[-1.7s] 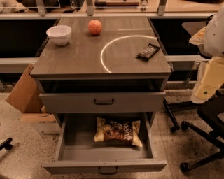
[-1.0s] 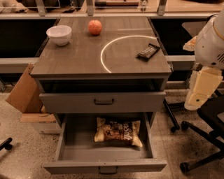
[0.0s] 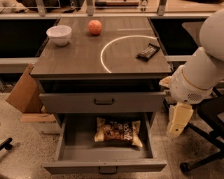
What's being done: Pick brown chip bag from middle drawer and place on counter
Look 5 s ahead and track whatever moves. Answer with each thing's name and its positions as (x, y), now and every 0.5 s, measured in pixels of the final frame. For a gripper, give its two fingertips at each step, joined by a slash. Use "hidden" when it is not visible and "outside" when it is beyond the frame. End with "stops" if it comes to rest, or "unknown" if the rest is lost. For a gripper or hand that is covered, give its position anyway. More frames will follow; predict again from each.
robot gripper: (172, 135)/(160, 83) (169, 142)/(155, 92) (165, 148)/(150, 100) (161, 153)/(145, 107) (154, 157)/(139, 113) (147, 160)/(133, 119) (143, 161)/(130, 123) (138, 162)/(127, 125) (134, 160)/(127, 124) (132, 156)/(126, 122) (131, 155)/(127, 120)

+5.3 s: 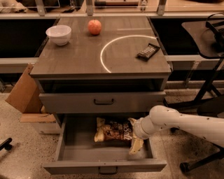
brown chip bag: (118, 131) (118, 131) (118, 131) (118, 131) (119, 131) (118, 131) (118, 132) (119, 134) (124, 135) (125, 134) (127, 132)
robot gripper: (131, 153)/(128, 119) (128, 151)/(127, 117) (125, 149)/(125, 116) (121, 147)/(123, 116) (119, 145)/(121, 118) (118, 141)/(121, 122) (119, 138)/(120, 126) (120, 139)/(121, 127) (127, 140)/(127, 127) (128, 140)/(128, 126) (133, 137)/(132, 123)

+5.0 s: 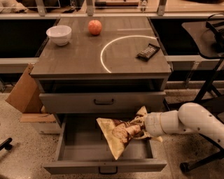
brown chip bag: (127, 132) (128, 129) (128, 124) (128, 114) (128, 102) (126, 98) (119, 84) (112, 68) (108, 59) (103, 50) (101, 47)
robot gripper: (133, 137)/(132, 123) (136, 134)/(133, 119) (136, 130)/(133, 115) (136, 120)/(133, 103) (137, 108)/(134, 90) (135, 104)/(132, 85) (129, 91)/(125, 72) (121, 75)/(118, 57) (115, 66)/(113, 48) (108, 57)/(107, 39) (106, 53)/(106, 36)

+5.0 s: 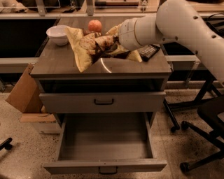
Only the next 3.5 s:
brown chip bag: (101, 47) (98, 42) (97, 38) (96, 37) (97, 37) (100, 45) stops
robot gripper: (106, 53)/(106, 36) (102, 48)/(102, 31) (99, 44)/(101, 27) (98, 42)/(99, 23) (96, 41)/(98, 20) (96, 49)/(97, 9) (95, 49)/(96, 1) (102, 46)/(105, 0)

